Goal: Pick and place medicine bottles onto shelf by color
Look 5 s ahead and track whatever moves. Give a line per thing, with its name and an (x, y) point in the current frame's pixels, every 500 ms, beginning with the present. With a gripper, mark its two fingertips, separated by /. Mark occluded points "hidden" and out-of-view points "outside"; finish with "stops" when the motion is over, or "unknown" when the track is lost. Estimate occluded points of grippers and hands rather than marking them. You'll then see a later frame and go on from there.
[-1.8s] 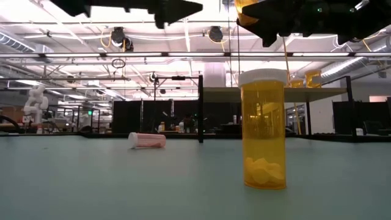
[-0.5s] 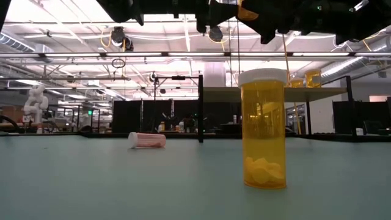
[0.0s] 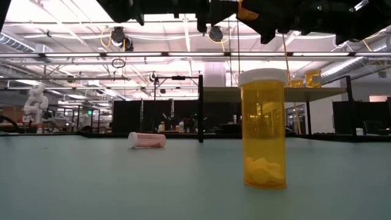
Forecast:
short amber pill bottle: (248, 2) (248, 3) (248, 4) (248, 5) (246, 23) (241, 45) (232, 65) (227, 74) (229, 70) (232, 67) (235, 65)
robot's left gripper: (247, 3)/outside (250, 6)/outside (251, 6)/outside (251, 8)/outside (249, 21)/(255, 12) (242, 49)/(248, 44) (232, 73)/(236, 71) (227, 80)/(231, 78) (231, 74)/(235, 71) (233, 71)/(237, 68) (234, 69)/(239, 65)
robot's right gripper: (241, 5)/(236, 16) (240, 7)/(236, 17) (240, 8)/(236, 17) (239, 9)/(235, 19) (244, 35)/(241, 46) (268, 49)/(267, 59) (256, 56)/(249, 63) (234, 46)/(229, 56) (238, 60)/(230, 68) (234, 59)/(226, 64) (238, 60)/(231, 65)

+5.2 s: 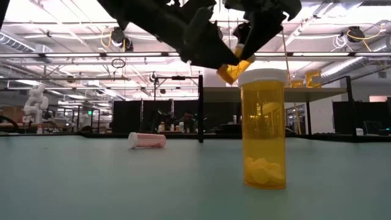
short amber pill bottle: (236, 64) (238, 55) (229, 46) (224, 61) (233, 71) (241, 79) (241, 80) (240, 80) stops
robot's left gripper: (228, 68)/(238, 63) (210, 82)/(218, 81) (212, 85)/(218, 78) (216, 81)/(221, 75) (217, 77)/(221, 72) (218, 75)/(222, 69) stops
robot's right gripper: (242, 59)/(235, 64) (246, 52)/(241, 57) (230, 40)/(229, 42) (225, 59)/(226, 60) (244, 74)/(244, 74) (241, 84)/(241, 84) (243, 83)/(242, 83) (242, 83)/(241, 83) (242, 85)/(241, 85) (241, 85)/(240, 85) (237, 62)/(237, 62)

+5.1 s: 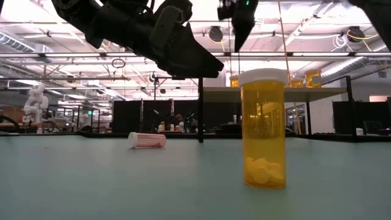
robot's left gripper: (219, 73)/(223, 66) (220, 68)/(223, 56) (216, 67)/(220, 48) (213, 68)/(215, 46) (220, 54)/(224, 32) (232, 36)/(241, 12) (235, 6)/outside outside (235, 11)/outside (234, 20)/outside (234, 24)/outside
robot's right gripper: (236, 53)/(236, 54) (253, 25)/(251, 32) (313, 39)/(300, 53) outside/(375, 45) outside/(344, 0) outside outside outside outside outside outside

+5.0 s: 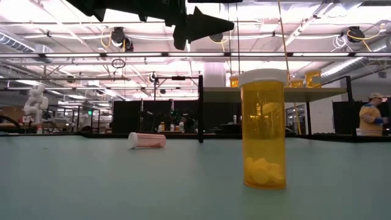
amber pill bottle: hidden hidden hidden hidden hidden hidden (312, 50) (267, 48) (260, 59) (253, 69) (246, 77)
robot's left gripper: (234, 24)/outside (234, 22)/outside (233, 24)/outside (234, 23)/outside (234, 21)/outside (227, 33)/(236, 12) (191, 60)/(203, 54) (189, 69)/(202, 64) (193, 62)/(207, 56) (196, 56)/(210, 49) (198, 53)/(211, 46)
robot's right gripper: outside outside outside outside outside outside (322, 37)/(314, 55) (263, 33)/(260, 43) (247, 56)/(245, 62) (251, 65)/(252, 69) (247, 73)/(248, 77)

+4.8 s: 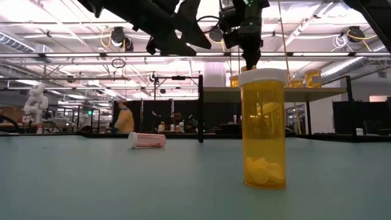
robot's left gripper: (197, 54)/(211, 46) (197, 53)/(211, 46) (199, 52)/(212, 45) (198, 53)/(212, 46) (202, 59)/(213, 52) (184, 75)/(193, 69) (123, 79)/(131, 74) (119, 104)/(128, 100) (124, 116)/(134, 117) (129, 140)/(141, 144) (133, 147)/(145, 151)
robot's right gripper: (250, 71)/(251, 75) (246, 73)/(247, 77) (243, 74)/(245, 78) (244, 61)/(247, 66) outside/(257, 11) outside/(277, 0) outside/(293, 12) outside/(300, 8) outside/(300, 3) outside/(303, 12) outside/(303, 12)

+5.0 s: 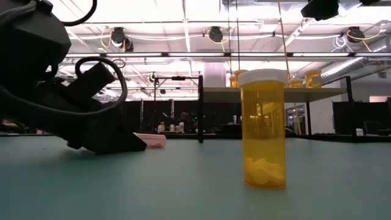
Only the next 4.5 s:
pink pill bottle: (147, 141) (148, 140) (149, 140) (152, 139) (160, 121) (174, 77) (189, 32) (195, 24) (194, 38) (194, 53)
robot's left gripper: (133, 147)/(145, 151) (135, 148)/(143, 150) (135, 144)/(146, 146) (138, 143)/(146, 146) (145, 131)/(152, 134) (178, 67)/(184, 64) (195, 25)/(201, 22) (182, 14)/(186, 13) (186, 48)/(189, 49) (188, 50)/(191, 51)
robot's right gripper: outside/(303, 12) outside/(303, 12) outside/(304, 14) (331, 13)/(299, 27) (307, 15)/(287, 24) (311, 16)/(293, 32) (325, 46)/(304, 66) (308, 52)/(292, 57) (285, 46)/(278, 45) (278, 52)/(274, 49)

